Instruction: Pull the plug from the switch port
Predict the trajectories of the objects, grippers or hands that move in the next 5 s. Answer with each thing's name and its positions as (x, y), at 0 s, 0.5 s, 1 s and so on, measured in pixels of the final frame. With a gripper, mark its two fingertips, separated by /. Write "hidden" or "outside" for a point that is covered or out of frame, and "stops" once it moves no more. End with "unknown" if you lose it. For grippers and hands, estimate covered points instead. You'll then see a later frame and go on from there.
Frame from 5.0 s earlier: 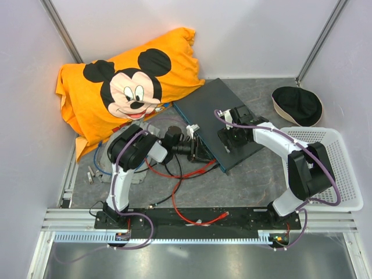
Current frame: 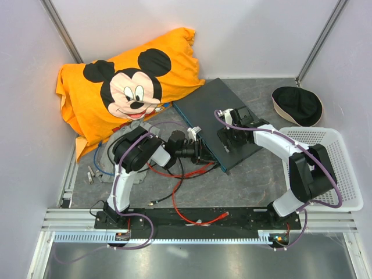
red network cable: (190, 198) (189, 199) (188, 199) (186, 200) (185, 201) (184, 201) (183, 202) (182, 202) (180, 203) stops
red network cable: (168, 170) (167, 168) (167, 166) (166, 164) (165, 163) (165, 161) (164, 159) (163, 157) (163, 155) (162, 154) (161, 152)
black network cable: (178, 174) (177, 173) (176, 173) (175, 172) (174, 171) (174, 171) (173, 170) (172, 169) (171, 169) stops
robot's left gripper: (214, 162)/(217, 160) (215, 160)/(215, 159) (216, 160)/(216, 160) (213, 160)/(213, 160) (206, 164)/(206, 164) (196, 161)/(196, 161) (189, 165)/(189, 165) (199, 144)/(199, 144) (195, 149)/(195, 149) stops
robot's right gripper: (226, 150)/(239, 142) (226, 150)/(239, 142) (225, 149)/(239, 141) (223, 149)/(237, 141) (222, 150)/(235, 142) (223, 149)/(237, 140) (223, 151)/(236, 142) (229, 143)/(243, 134) (227, 145)/(241, 136) (203, 156)/(214, 144) (203, 155)/(215, 144)

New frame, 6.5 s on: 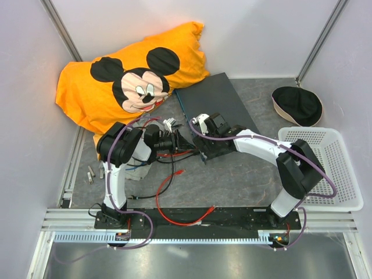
red network cable: (159, 146) (160, 147) (161, 148) (162, 148) (163, 149) (164, 149) (165, 150) (166, 150) stops
black network cable: (167, 166) (168, 166) (169, 166) (170, 165) (171, 165) (172, 165) (172, 165) stops
robot's left gripper: (193, 151)/(196, 148) (198, 149)/(199, 146) (199, 149)/(203, 143) (187, 144)/(195, 142) (192, 149)/(198, 149) (193, 148)/(197, 146) (197, 148)/(199, 147) (200, 148)/(202, 147) (210, 150)/(210, 149) stops
robot's right gripper: (204, 154)/(217, 143) (205, 150)/(219, 140) (207, 149)/(220, 140) (218, 155)/(232, 144) (225, 150)/(239, 141) (227, 153)/(242, 144) (229, 154)/(244, 145) (230, 154)/(245, 146) (230, 156)/(245, 147) (230, 157)/(245, 149) (222, 160)/(234, 155)

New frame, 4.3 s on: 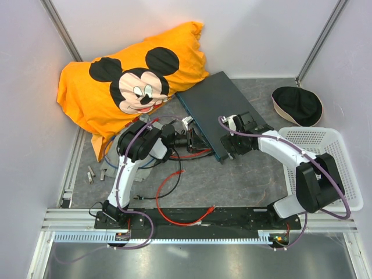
robot's left gripper: (210, 150)/(211, 148) (210, 150)/(211, 149) (211, 150)/(211, 150) (212, 151)/(212, 151) (205, 155)/(205, 155) (198, 146)/(202, 144) (204, 146)/(210, 143) (191, 105)/(202, 112) (199, 146)/(204, 146) (211, 149)/(214, 149) (213, 149)/(214, 149)
robot's right gripper: (230, 156)/(245, 148) (226, 160)/(239, 154) (220, 165)/(234, 161) (224, 157)/(238, 154) (223, 150)/(238, 149) (224, 150)/(239, 148) (223, 149)/(239, 148) (221, 134)/(237, 131) (223, 132)/(240, 128) (226, 139)/(242, 136) (226, 140)/(243, 136)

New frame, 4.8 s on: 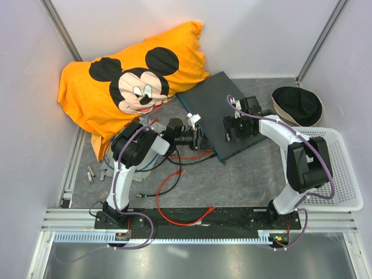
robot's left gripper: (212, 149)/(214, 149) (213, 149)/(215, 149) (215, 151)/(216, 151) (216, 150)/(216, 150) (216, 151)/(216, 151) (214, 151)/(214, 151) (212, 145)/(212, 145) (212, 153)/(212, 153) (210, 129)/(212, 132) (197, 142)/(201, 146) (204, 145)/(205, 145)
robot's right gripper: (226, 140)/(243, 136) (227, 139)/(243, 136) (227, 139)/(243, 136) (227, 139)/(243, 136) (228, 139)/(244, 135) (227, 139)/(243, 136) (227, 139)/(243, 135) (227, 139)/(243, 135) (227, 140)/(243, 136) (239, 128)/(257, 126) (246, 130)/(263, 130)

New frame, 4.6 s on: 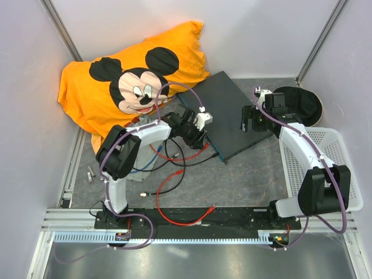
red network cable: (167, 152) (167, 149) (152, 149) (146, 149) stops
robot's left gripper: (199, 143)/(203, 148) (203, 145)/(203, 145) (172, 145)/(173, 146) (191, 130)/(195, 132) (210, 145)/(214, 145) (211, 152)/(214, 152) (215, 154)/(217, 153) (217, 155)/(219, 154) (217, 154)/(218, 154) (221, 154)/(221, 154) (221, 153)/(221, 153)
robot's right gripper: (241, 127)/(258, 125) (246, 131)/(263, 132) (243, 137)/(260, 138) (241, 144)/(256, 144) (242, 149)/(258, 149) stops

